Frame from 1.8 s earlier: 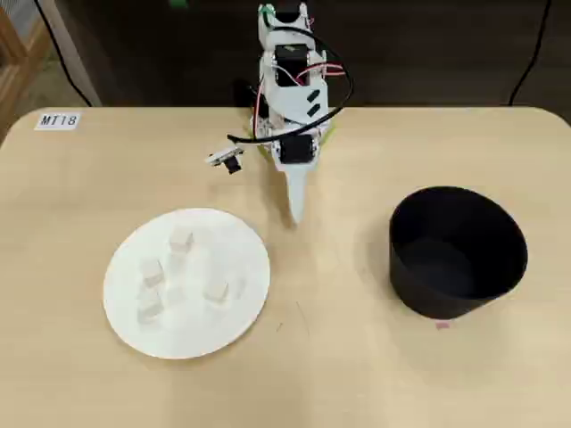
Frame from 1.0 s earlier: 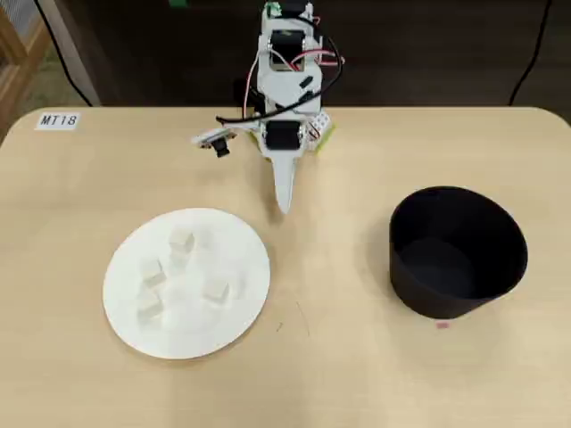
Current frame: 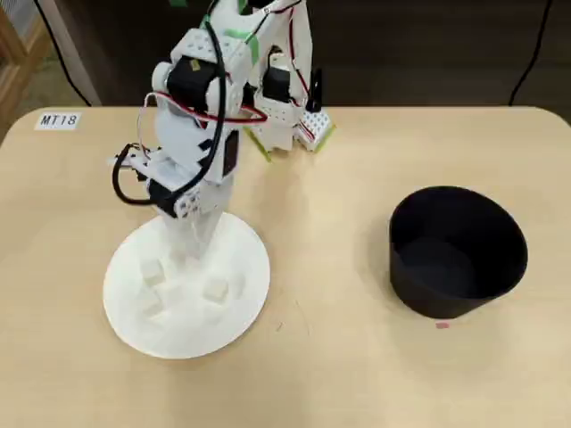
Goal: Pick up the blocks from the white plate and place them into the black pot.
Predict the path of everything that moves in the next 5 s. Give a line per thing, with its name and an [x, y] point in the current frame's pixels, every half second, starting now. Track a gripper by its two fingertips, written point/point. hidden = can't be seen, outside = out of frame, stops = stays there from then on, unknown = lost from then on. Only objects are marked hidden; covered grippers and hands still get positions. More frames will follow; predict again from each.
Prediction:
white cube: [150, 304] [150, 304] [149, 302] [149, 300] [148, 298] [281, 268] [414, 238] [468, 253] [467, 269] stops
gripper: [194, 255]/[194, 255] [174, 269]/[138, 286] [173, 281]/[136, 299] [167, 296]/[142, 308] [153, 300]/[138, 307] [327, 238]/[333, 246] [460, 213]/[477, 216] [469, 232]/[490, 236] [444, 232]/[456, 235] [275, 225]/[275, 225] [203, 225]/[203, 225]

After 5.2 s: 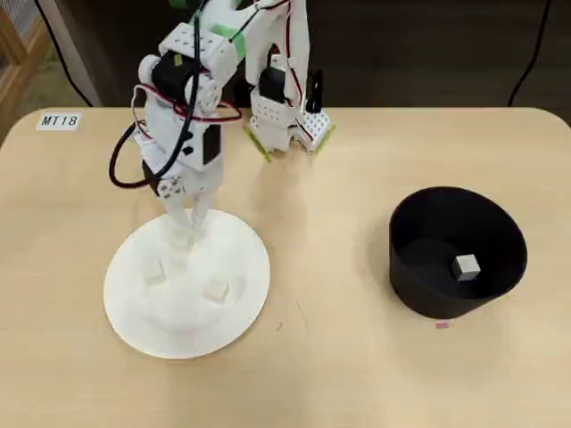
white cube: [153, 272] [153, 272] [154, 271] [159, 266] hidden [480, 208] [475, 240] [459, 273] [451, 284] stops
gripper: [192, 227]/[191, 227] [173, 242]/[131, 258] [168, 261]/[130, 276] [168, 269]/[154, 274] [180, 278]/[169, 287] [463, 207]/[480, 209] [468, 237]/[483, 239] [459, 224]/[511, 229] [265, 207]/[265, 207] [199, 202]/[199, 202] [184, 206]/[173, 230]

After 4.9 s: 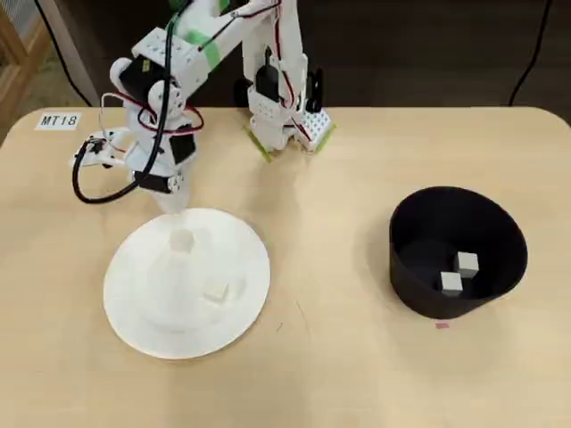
white cube: [466, 265] [466, 265] [466, 265] [466, 265] [466, 265] [466, 265] [466, 265] [465, 268] [465, 277] [464, 286] [464, 292]
white cube: [451, 284] [451, 284] [451, 284] [451, 284] [451, 284] [451, 284] [451, 284] [447, 284] [439, 284] [431, 283] [426, 283]
white cube: [182, 240] [182, 240] [182, 240] [182, 239] [183, 238] hidden [462, 206] [466, 228] [465, 240] [464, 251] [464, 259]
gripper: [182, 205]/[180, 208] [188, 207]/[167, 259] [190, 218]/[169, 267] [189, 232]/[182, 246] [171, 242]/[163, 253] [356, 204]/[362, 206] [472, 223]/[487, 223] [448, 228]/[489, 234] [334, 201]/[334, 201] [247, 229]/[247, 229] [226, 256]/[226, 256]

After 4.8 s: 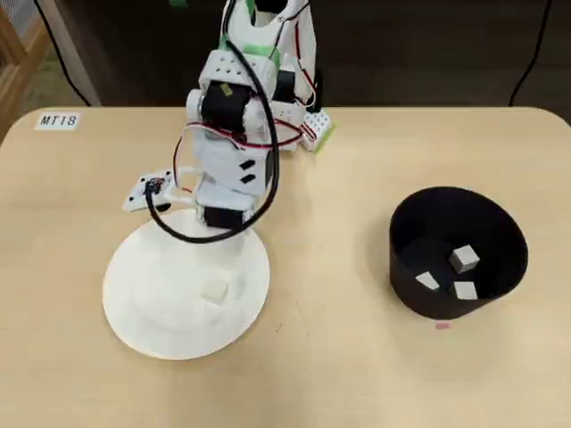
white cube: [216, 290] [216, 290] [216, 289] [213, 290] [224, 298] [315, 274] [406, 250] [450, 248] [428, 271] stops
gripper: [235, 251]/[235, 251] [219, 256]/[205, 296] [224, 261]/[206, 303] [221, 278]/[215, 290] [221, 299]/[220, 311] [400, 215]/[412, 215] [453, 234]/[468, 235] [450, 231]/[514, 235] [436, 205]/[436, 205] [286, 103]/[286, 103] [294, 175]/[294, 175]

